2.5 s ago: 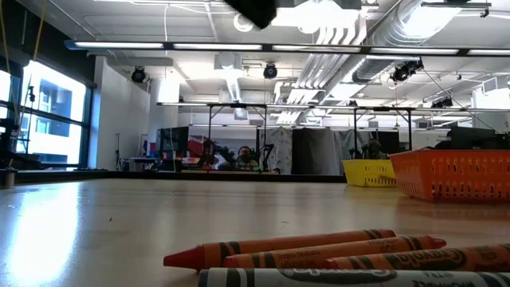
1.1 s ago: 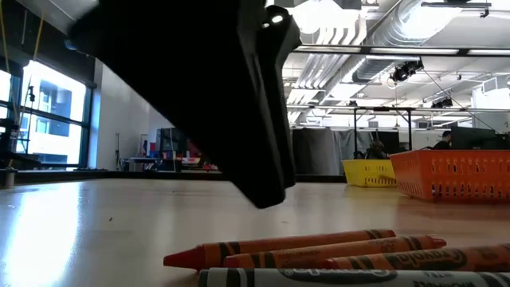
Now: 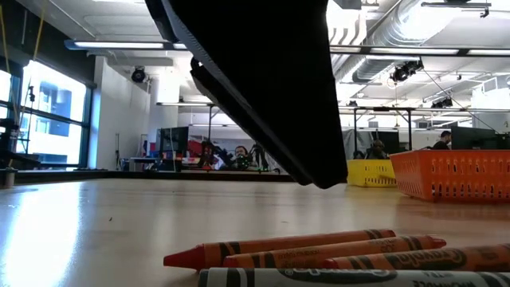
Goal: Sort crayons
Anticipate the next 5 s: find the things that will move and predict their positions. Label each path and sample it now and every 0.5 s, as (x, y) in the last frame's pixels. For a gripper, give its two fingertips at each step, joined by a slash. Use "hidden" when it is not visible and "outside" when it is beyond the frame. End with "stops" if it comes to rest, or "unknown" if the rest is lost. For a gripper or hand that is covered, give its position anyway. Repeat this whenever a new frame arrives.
red-orange crayon: (281, 248) (279, 247) (269, 242) (263, 239) (277, 220) (291, 202) (347, 137) (374, 95) (378, 85) (384, 81) (382, 74)
robot's left gripper: (318, 181)/(335, 184) (300, 210)/(317, 219) (288, 260)/(304, 280) (268, 285)/outside (287, 247)/(287, 247) (309, 205)/(309, 205) (355, 138)/(355, 138) (386, 84)/(386, 84) (379, 84)/(379, 84) (388, 78)/(388, 78) (383, 67)/(383, 67)
robot's right gripper: outside outside outside outside outside outside outside outside outside (432, 72)/(437, 73) (415, 89)/(420, 92)

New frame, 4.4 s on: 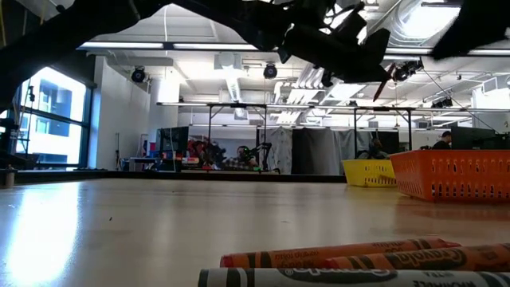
red-orange crayon: (384, 83) (382, 74) (380, 73) (381, 73) (386, 70) (391, 64) (400, 54) (408, 43) (401, 40) (388, 39) (381, 35)
robot's left gripper: (385, 79)/(385, 79) (384, 70)/(384, 70) (377, 71)/(377, 71) (381, 69)/(381, 69) (388, 64)/(388, 64) (390, 63)/(390, 63) (398, 57)/(398, 57) (407, 41)/(407, 41) (406, 39)/(406, 39) (384, 34)/(384, 34) (370, 31)/(370, 31)
robot's right gripper: (431, 51)/(435, 53) (421, 88)/(425, 90) (399, 80)/(404, 82) (405, 81)/(409, 82) (421, 86)/(424, 90) (423, 66)/(424, 72) (426, 64)/(427, 68) (423, 70)/(425, 75) (408, 68)/(411, 71) (375, 65)/(377, 67) (375, 65)/(375, 66)

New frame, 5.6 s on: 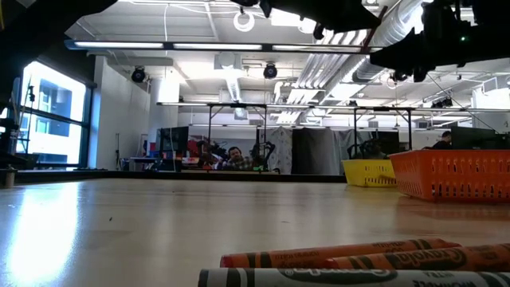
red-orange crayon: (374, 30) (376, 28) (380, 32) (380, 31) (381, 33) (381, 34) (381, 39) (382, 81) (375, 126) hidden hidden
robot's left gripper: (377, 25)/(377, 25) (378, 22)/(378, 22) (382, 26)/(382, 26) (382, 26)/(382, 26) (384, 29)/(384, 29) (384, 31)/(384, 31) (382, 35)/(385, 33) (374, 51)/(383, 47) (385, 54)/(395, 51) (381, 51)/(392, 50) (353, 57)/(363, 57)
robot's right gripper: (370, 59)/(370, 62) (368, 52)/(368, 56) (363, 59)/(364, 62) (363, 54)/(363, 57) (363, 46)/(363, 50) (364, 49)/(364, 49) (364, 51)/(364, 51) (377, 98)/(377, 98) (373, 147)/(373, 147) (370, 161)/(371, 161) (371, 158)/(376, 158)

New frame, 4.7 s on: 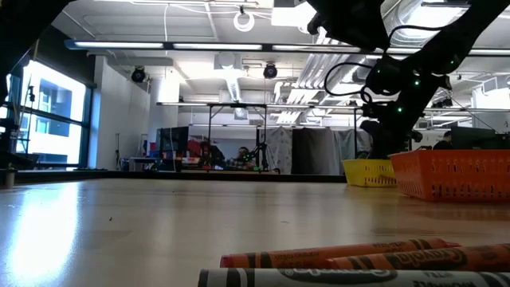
orange crayon: (339, 257) (339, 257) (339, 257) (339, 257) (339, 257) (339, 257) (339, 257) (335, 253) (324, 236) (314, 185) (310, 90)
gray crayon: (363, 282) (363, 282) (363, 282) (363, 282) (363, 282) (363, 282) (364, 282) (363, 282) (347, 281) stops
robot's left gripper: (376, 50)/(387, 49) (310, 83)/(318, 83) (285, 109)/(295, 102) (304, 102)/(340, 70) (285, 189)/(326, 179) (281, 213)/(320, 211) (266, 261)/(306, 276) (256, 280)/outside outside (310, 192)/(310, 193) (320, 60)/(320, 60)
robot's right gripper: (371, 164)/(375, 164) (366, 134)/(369, 137) (405, 53)/(402, 60) outside outside outside outside outside outside outside (482, 59)/(474, 62)

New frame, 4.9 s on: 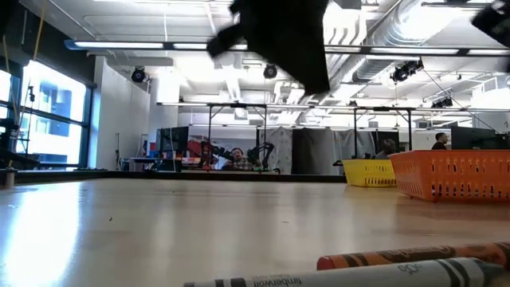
orange crayon: (310, 90) hidden hidden hidden hidden hidden hidden hidden hidden hidden (377, 141)
robot's left gripper: (322, 96)/(322, 96) outside outside outside outside outside outside outside outside outside outside
robot's right gripper: outside (367, 25)/(367, 28) outside outside outside outside outside outside (322, 83)/(322, 83) (360, 107)/(360, 107) (369, 144)/(369, 144)

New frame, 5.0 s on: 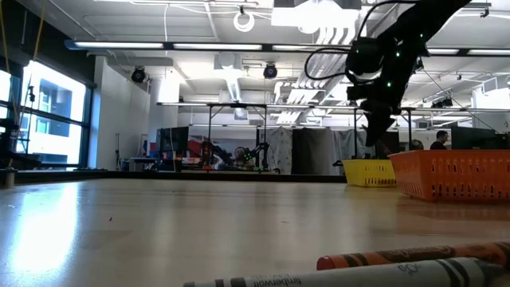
orange crayon: (422, 260) (422, 260) (422, 260) (422, 260) (422, 260) (422, 260) (422, 260) (415, 256) (398, 248) (420, 245) (438, 221)
robot's left gripper: outside outside outside outside (410, 74)/(460, 38) (454, 152)/outside (450, 204)/outside (426, 272)/outside outside (483, 254)/(484, 255) (492, 213)/(492, 213)
robot's right gripper: (369, 144)/(369, 144) (369, 151)/(369, 151) (367, 151)/(369, 150) (375, 132)/(376, 136) (440, 65)/(432, 76) outside outside outside outside outside outside

